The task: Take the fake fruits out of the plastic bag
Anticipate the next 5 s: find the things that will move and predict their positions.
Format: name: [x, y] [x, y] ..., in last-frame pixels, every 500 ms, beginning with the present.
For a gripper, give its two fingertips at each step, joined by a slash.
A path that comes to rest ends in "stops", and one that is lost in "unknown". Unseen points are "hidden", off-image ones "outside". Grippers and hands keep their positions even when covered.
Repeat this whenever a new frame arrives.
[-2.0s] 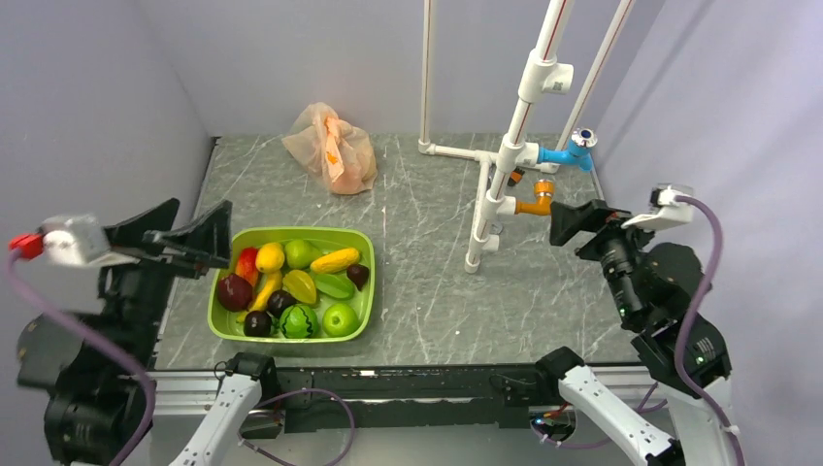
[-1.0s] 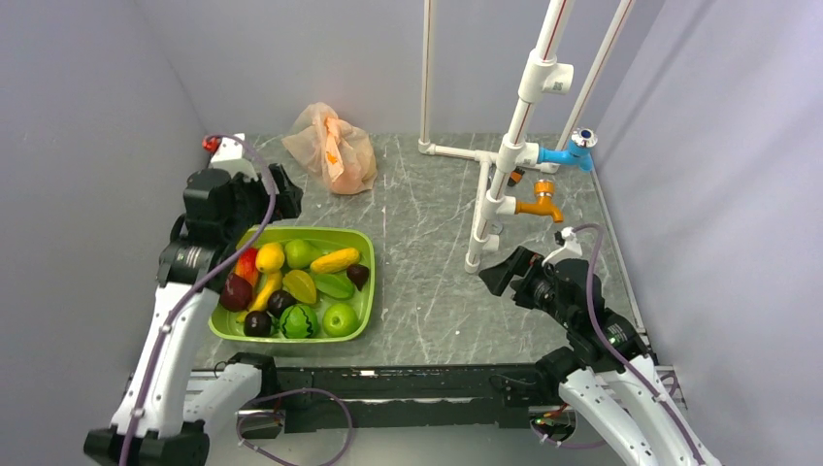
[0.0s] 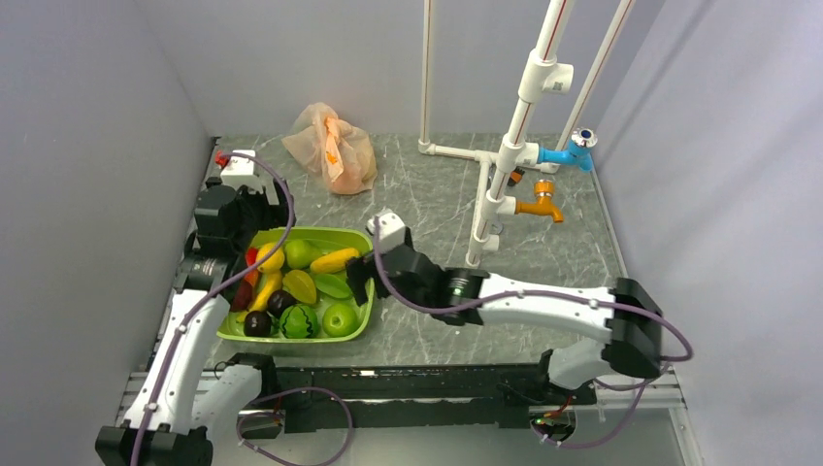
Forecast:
translucent orange plastic bag: [333, 151] [333, 151] [333, 151] [331, 151] [335, 161] [366, 195] [396, 237] [413, 268] [427, 286] [429, 295] [427, 294]
robot's left gripper: [249, 197]/[291, 197] [203, 207]/[249, 197] [204, 207]/[249, 199] [212, 206]/[257, 200] [218, 205]/[262, 201] [237, 202]/[280, 203] [248, 201]/[290, 204] [306, 206]/[341, 221] [398, 256]/[425, 274] [424, 260]/[431, 263] [423, 264]/[423, 264]
robot's right gripper: [348, 279]/[383, 259] [329, 219]/[365, 206] [323, 185]/[356, 175] [331, 170]/[344, 166] [362, 182]/[363, 182] [413, 206]/[413, 206] [429, 257]/[429, 256] [433, 318]/[433, 317] [431, 344]/[431, 344] [434, 338]/[440, 331] [452, 302]/[478, 290]

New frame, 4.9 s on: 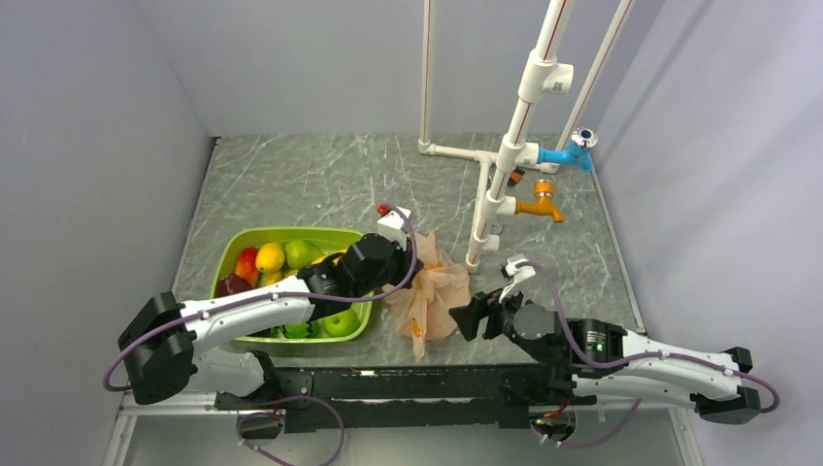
robot's left gripper: [422, 264]/[422, 264] [426, 270]/[426, 270] [429, 272]/[429, 272] [415, 266]/[415, 266] [404, 269]/[404, 269] [410, 271]/[410, 271] [411, 271]/[411, 271] [410, 269]/[410, 269] [394, 271]/[394, 271] [385, 261]/[412, 268] [417, 233]/[450, 251]
robot's right gripper: [450, 310]/[476, 298] [429, 298]/[455, 281] [433, 283]/[444, 277] [455, 284]/[455, 284] [464, 291]/[468, 290] [428, 292]/[453, 274] [422, 288]/[437, 276] [429, 281]/[434, 278] [465, 275]/[466, 275] [471, 277]/[472, 276] [475, 277]/[475, 277]

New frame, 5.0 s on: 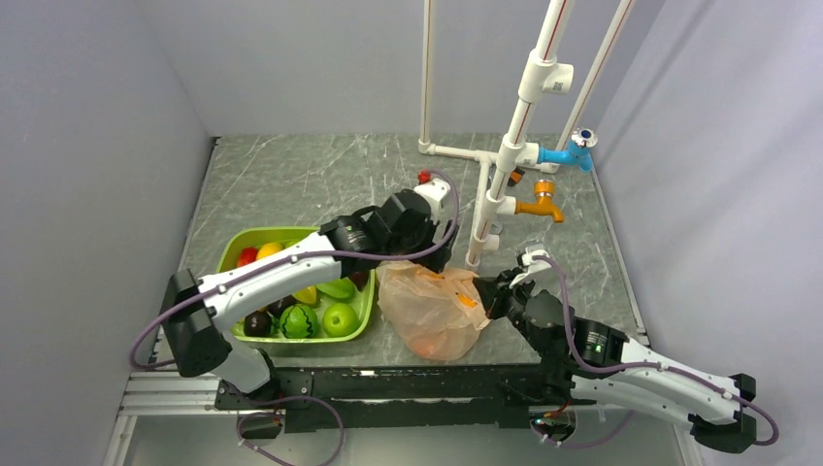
translucent orange plastic bag: [432, 308] [433, 310] [432, 303] [430, 300] [430, 299] [430, 299] [431, 292] [438, 273] [443, 247] [436, 258] [428, 261]
robot's left gripper: [416, 238]/[449, 256] [419, 266]/[426, 269] [401, 244]/[401, 244] [398, 255]/[398, 255] [396, 262]/[396, 262] [411, 230]/[439, 253] [429, 251]/[438, 259] [391, 201]/[391, 201] [429, 152]/[429, 152] [411, 178]/[411, 178] [380, 199]/[400, 199]
robot's right gripper: [475, 278]/[475, 278] [474, 281]/[474, 281] [478, 281]/[479, 280] [457, 283]/[483, 273] [451, 267]/[464, 263] [456, 264]/[456, 264] [459, 264]/[459, 264] [493, 248]/[493, 248] [496, 246]/[496, 246] [449, 285]/[454, 279] [419, 351]/[430, 326]

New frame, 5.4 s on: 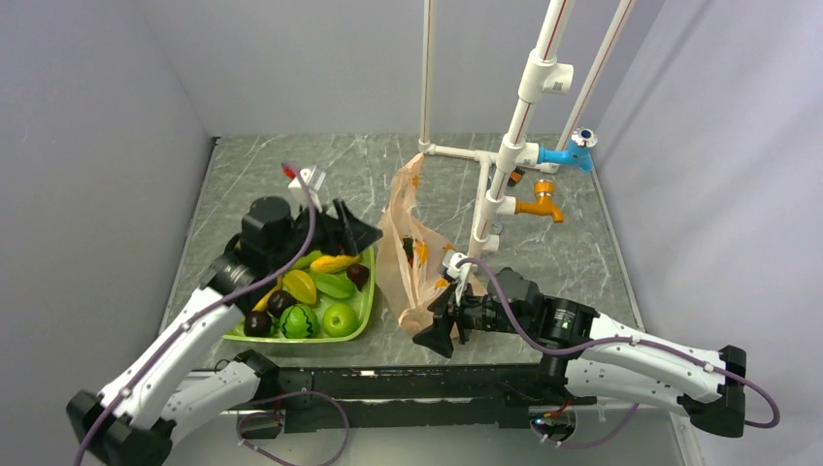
translucent orange plastic bag: [423, 263] [423, 265] [425, 271] [426, 274] [426, 275] [426, 275] [421, 277] [419, 282] [420, 284] [428, 276] [441, 266]
robot's left gripper: [357, 228]/[381, 232] [381, 274]/[404, 277] [402, 245]/[403, 245] [400, 227]/[400, 227] [396, 226]/[396, 226] [396, 226]/[396, 226] [395, 233]/[395, 233] [390, 243]/[390, 243] [393, 245]/[393, 245] [382, 250]/[382, 250] [402, 212]/[402, 212]
robot's right gripper: [414, 338]/[427, 310] [410, 341]/[413, 332] [416, 355]/[418, 348] [418, 373]/[428, 353] [429, 345]/[440, 313] [392, 312]/[400, 299] [425, 339]/[435, 328] [416, 292]/[450, 274] [411, 293]/[438, 283] [452, 278]/[454, 278] [494, 236]/[494, 236]

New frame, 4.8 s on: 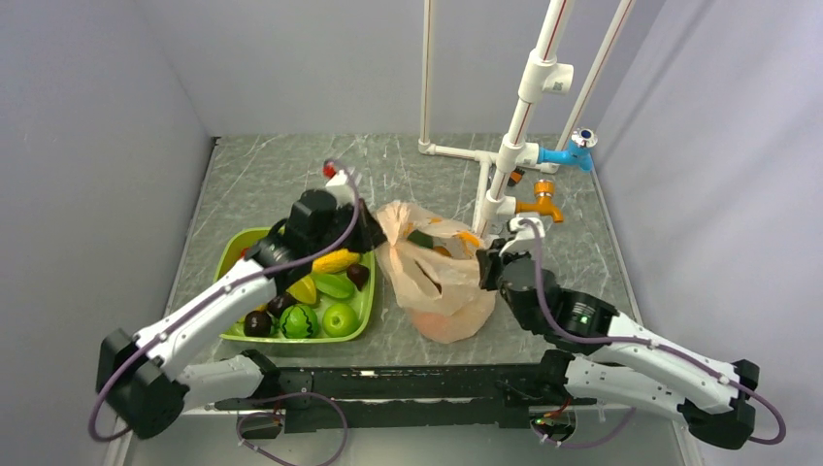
translucent orange plastic bag: [437, 270] [440, 271] [429, 288] [428, 289] [426, 297] [425, 305] [427, 305] [428, 299] [424, 294] stops
red fake berry cluster: [431, 281] [435, 274] [430, 282] [426, 283] [421, 291] [416, 299] [412, 299] [411, 294] [419, 281] [416, 282] [410, 283]
robot's left gripper: [391, 235]/[391, 235] [381, 245]/[385, 245] [362, 269]/[377, 279] [409, 287]/[418, 291] [427, 286]/[441, 291] [410, 334]/[425, 343] [409, 340]/[426, 347] [410, 330]/[430, 337] [414, 315]/[436, 324] [411, 320]/[434, 329] [402, 302]/[428, 311]
robot's right gripper: [478, 251]/[478, 251] [468, 260]/[468, 260] [448, 283]/[449, 283] [446, 279]/[446, 279] [450, 278]/[450, 278] [445, 323]/[461, 315] [457, 342]/[490, 341] [458, 328]/[477, 332] [444, 308]/[478, 307] [435, 324]/[456, 301] [434, 372]/[439, 364]

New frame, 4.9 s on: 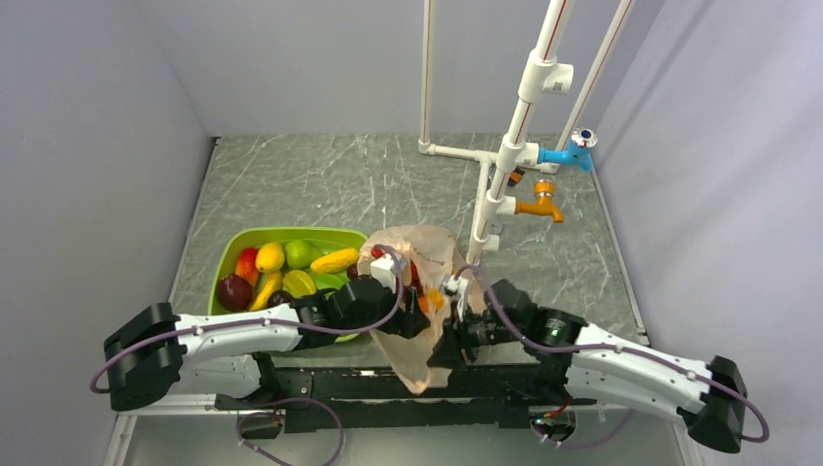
red fake berry cluster: [410, 281] [409, 290] [408, 284] [410, 280] [413, 280] [414, 281] hidden hidden hidden hidden [433, 295]
robot's left gripper: [403, 312]/[428, 321] [403, 279]/[427, 284] [407, 251]/[430, 255] [399, 288]/[414, 301] [418, 314]/[435, 326] [412, 297]/[430, 305] [430, 270]/[457, 283] [427, 271]/[454, 286] [431, 265]/[435, 267] [423, 279]/[423, 279] [420, 289]/[420, 289]
robot's right gripper: [427, 363]/[432, 351] [448, 349]/[456, 348] [440, 332]/[459, 327] [424, 323]/[441, 308] [430, 295]/[462, 282] [463, 277]/[465, 276] [462, 275]/[463, 275] [468, 279]/[468, 279] [472, 279]/[473, 279] [465, 279]/[465, 279] [461, 281]/[461, 280]

